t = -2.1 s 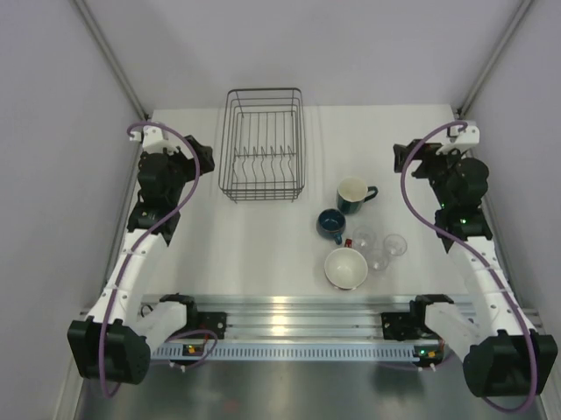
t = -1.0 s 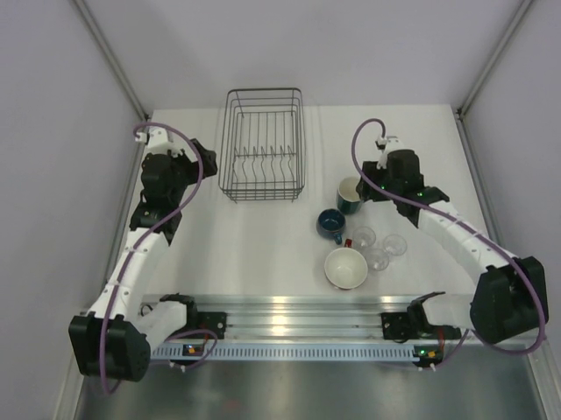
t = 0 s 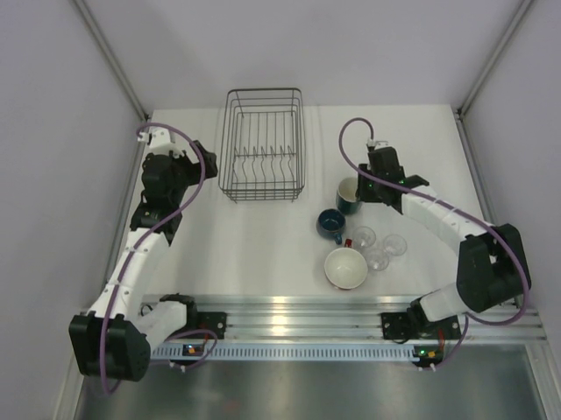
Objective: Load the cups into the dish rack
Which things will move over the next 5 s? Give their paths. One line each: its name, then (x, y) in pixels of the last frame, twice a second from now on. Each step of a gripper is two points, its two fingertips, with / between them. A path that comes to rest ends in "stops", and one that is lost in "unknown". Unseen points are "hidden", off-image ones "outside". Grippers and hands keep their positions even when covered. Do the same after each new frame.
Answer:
green mug with cream interior: (352, 196) (347, 198) (353, 193) (341, 169) (327, 144) (316, 127) (308, 129) (305, 132) (305, 133) (305, 133) (298, 129)
robot's left gripper: (186, 162)/(213, 155) (186, 163)/(214, 156) (193, 160)/(219, 153) (219, 142)/(238, 132) (263, 142)/(268, 121) (292, 133)/(288, 108) (304, 136)/(298, 109) (311, 132)/(305, 105) (312, 130)/(306, 106) (312, 132)/(302, 110) (306, 125)/(298, 103)
robot's right gripper: (357, 194)/(366, 195) (359, 194)/(361, 194) (365, 189)/(367, 189) (361, 161)/(363, 160) (351, 129)/(353, 128) (331, 121)/(333, 121) (322, 123)/(325, 122) (318, 126)/(321, 125) (319, 125)/(322, 124) (311, 128)/(325, 122) (313, 134)/(328, 127)

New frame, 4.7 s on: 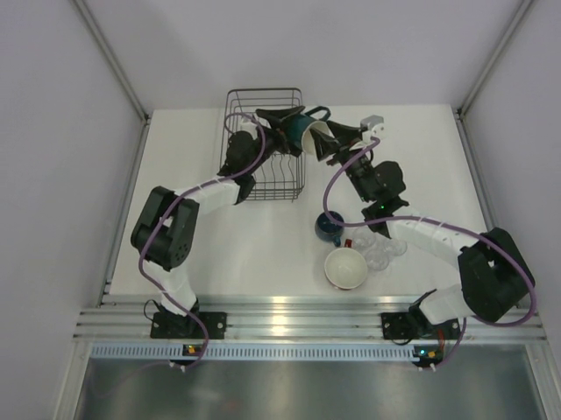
green mug with cream interior: (305, 132) (291, 126) (280, 120) (269, 114) (262, 113) (258, 119) hidden hidden hidden hidden hidden
robot's left gripper: (311, 130)/(303, 107) (293, 123)/(289, 102) (276, 104)/(280, 87) (252, 100)/(270, 89) (246, 101)/(269, 96) (242, 102)/(265, 101) (239, 108)/(262, 107) (230, 119)/(253, 118) (231, 120)/(254, 119) stops
robot's right gripper: (312, 127)/(327, 121) (317, 140)/(333, 134) (327, 146)/(344, 140) (338, 150)/(358, 143) (348, 163)/(368, 156) (351, 175)/(370, 169) (352, 178)/(372, 173) stops

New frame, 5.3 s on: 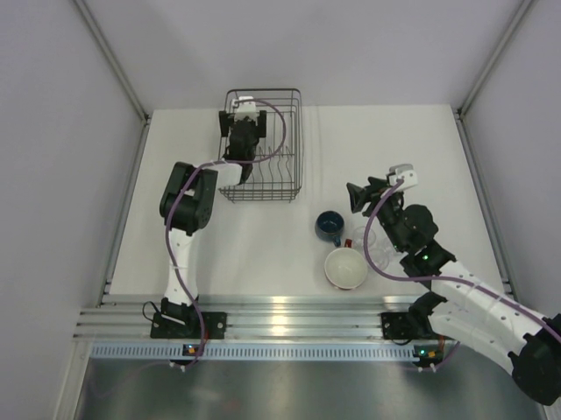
robot's left gripper: (229, 119)/(255, 119) (224, 106)/(251, 105) (210, 88)/(241, 82) (217, 110)/(248, 103) (231, 128)/(261, 124) (230, 136)/(260, 132) (228, 140)/(258, 137) (228, 141)/(259, 138) (229, 143)/(259, 139) (228, 144)/(259, 141) (224, 146)/(255, 143)
robot's right gripper: (349, 182)/(369, 177) (350, 185)/(370, 179) (350, 191)/(369, 185) (347, 197)/(366, 190) (350, 216)/(367, 211) (348, 258)/(363, 256) (352, 275)/(370, 274) (357, 276)/(377, 276) (352, 275)/(372, 276) (348, 272)/(368, 273) (346, 271)/(366, 271)

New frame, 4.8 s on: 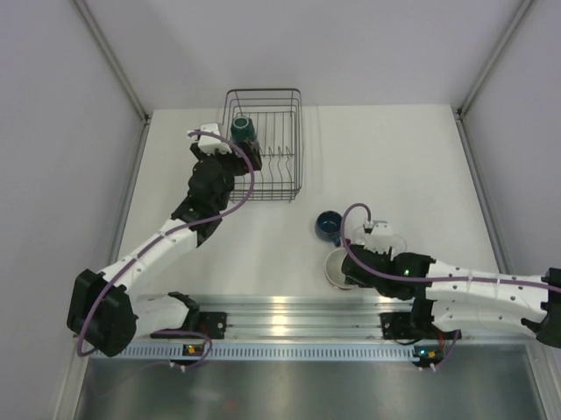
orange floral mug with white interior: (345, 267) (341, 271) (338, 275) (328, 267) (320, 251) (318, 217) (316, 187) (305, 170) (298, 162) (292, 153) (291, 146)
robot's left gripper: (226, 146)/(256, 143) (224, 147)/(254, 143) (223, 147)/(254, 144) (221, 147)/(252, 144) (218, 150)/(249, 146) (216, 140)/(248, 135) (230, 127)/(261, 121) (234, 123)/(260, 112) (252, 125)/(275, 112) (259, 134)/(280, 119) (264, 143)/(285, 126)
robot's right gripper: (347, 270)/(367, 271) (352, 273)/(363, 273) (354, 274)/(357, 274) (348, 270)/(351, 269) (337, 248)/(340, 247) (336, 209)/(339, 208) (334, 168)/(338, 166) (322, 155)/(325, 154) (313, 142)/(315, 140) (308, 139)/(310, 137) (306, 129)/(308, 127)

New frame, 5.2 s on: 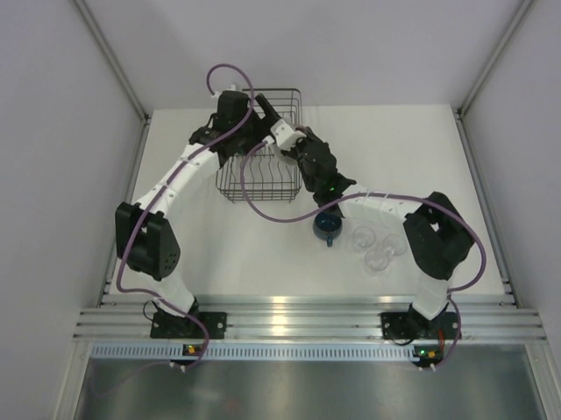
orange floral mug with white interior: (290, 144) (289, 144) (292, 143) (294, 144) (296, 145) (295, 147) (294, 148) (293, 148) (290, 138) (286, 125) (286, 113)
robot's left gripper: (267, 143)/(287, 126) (273, 135)/(283, 125) (276, 134)/(286, 126) (281, 125)/(284, 122) (283, 128)/(287, 125) (281, 129)/(284, 126) (281, 133)/(284, 131) (277, 130)/(280, 128) (282, 122)/(284, 120) (267, 116)/(269, 114) (270, 99)/(272, 97)
robot's right gripper: (305, 129)/(307, 127) (305, 129)/(307, 127) (308, 130)/(310, 128) (309, 129)/(312, 128) (311, 134)/(313, 132) (308, 135)/(311, 133) (303, 139)/(308, 135) (301, 138)/(308, 133) (308, 141)/(316, 136) (331, 133)/(341, 130) (337, 141)/(347, 137)

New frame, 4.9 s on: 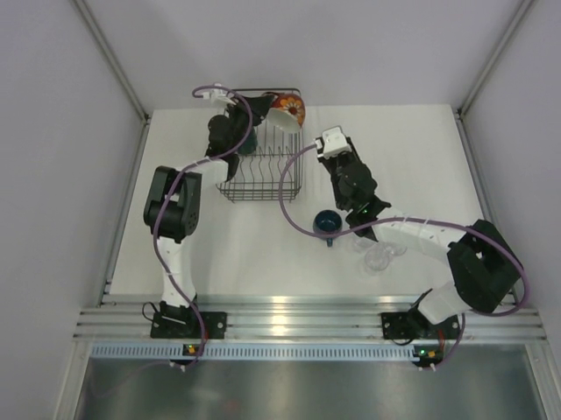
green mug with cream interior: (244, 137) (244, 137) (244, 137) (244, 137) (244, 137) (244, 138) (244, 139) (244, 144) (242, 149) stops
orange floral mug with white interior: (286, 112) (285, 117) (285, 124) (278, 127) (277, 115) (273, 115) (276, 120) (277, 124) (276, 130) stops
wire dish rack: (260, 145) (260, 145) (262, 145) (262, 145) (262, 145) (262, 146) (263, 148) (263, 153) (261, 159) (261, 161) (260, 164)
robot's left gripper: (270, 97)/(272, 95) (271, 102)/(273, 101) (274, 110)/(278, 110) (269, 113)/(273, 113) (269, 103)/(273, 102) (263, 102)/(267, 101) (271, 109)/(276, 109) (273, 114)/(277, 114) (272, 120)/(276, 120) (272, 122)/(277, 122) (271, 126)/(276, 126)
robot's right gripper: (334, 139)/(344, 135) (352, 140)/(364, 137) (363, 141)/(375, 139) (366, 144)/(379, 142) (366, 148)/(378, 146) (366, 148)/(378, 146) (368, 146)/(380, 144) (369, 145)/(381, 143) (368, 144)/(381, 142) (371, 140)/(385, 138) (371, 141)/(384, 138)

